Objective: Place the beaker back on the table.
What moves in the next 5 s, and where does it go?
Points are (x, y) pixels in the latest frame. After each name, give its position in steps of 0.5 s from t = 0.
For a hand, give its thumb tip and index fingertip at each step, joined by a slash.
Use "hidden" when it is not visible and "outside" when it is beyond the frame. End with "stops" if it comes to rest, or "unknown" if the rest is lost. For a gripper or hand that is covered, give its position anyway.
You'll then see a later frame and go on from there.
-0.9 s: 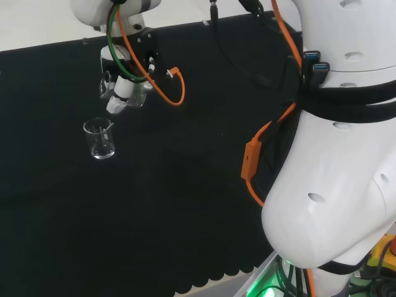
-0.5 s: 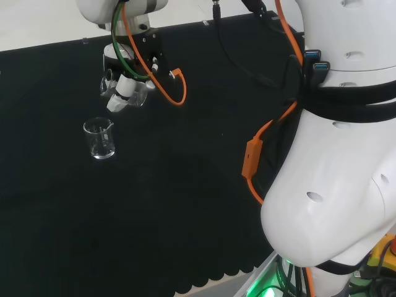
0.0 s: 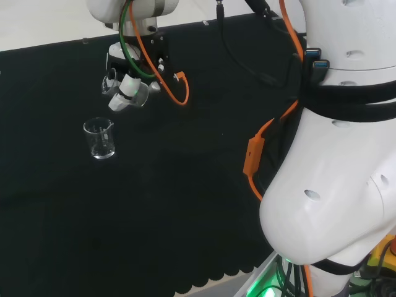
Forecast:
clear glass beaker: (126, 88) (131, 87) (137, 93) (143, 99) (145, 106) (142, 110) (140, 111) (139, 112) (138, 113) stops
five-fingered robot hand: (113, 107)/(108, 84) (119, 103)/(115, 82) (124, 108)/(121, 88) (130, 113)/(127, 93) (132, 118)/(130, 99) (129, 121)/(127, 103) (127, 121)/(126, 103) (126, 122)/(125, 104) (124, 123)/(123, 105) (123, 125)/(122, 106) (123, 126)/(121, 107)

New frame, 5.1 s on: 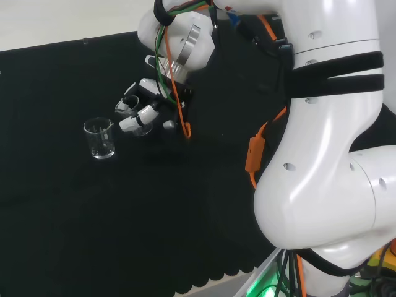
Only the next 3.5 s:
clear glass beaker: (136, 115) (136, 118) (137, 118) (140, 118) (144, 118) stops
five-fingered robot hand: (123, 126)/(121, 108) (123, 129)/(122, 111) (124, 129)/(123, 111) (128, 129)/(127, 110) (133, 127)/(127, 103) (135, 125)/(126, 97) (139, 119)/(130, 88) (145, 111)/(136, 77)

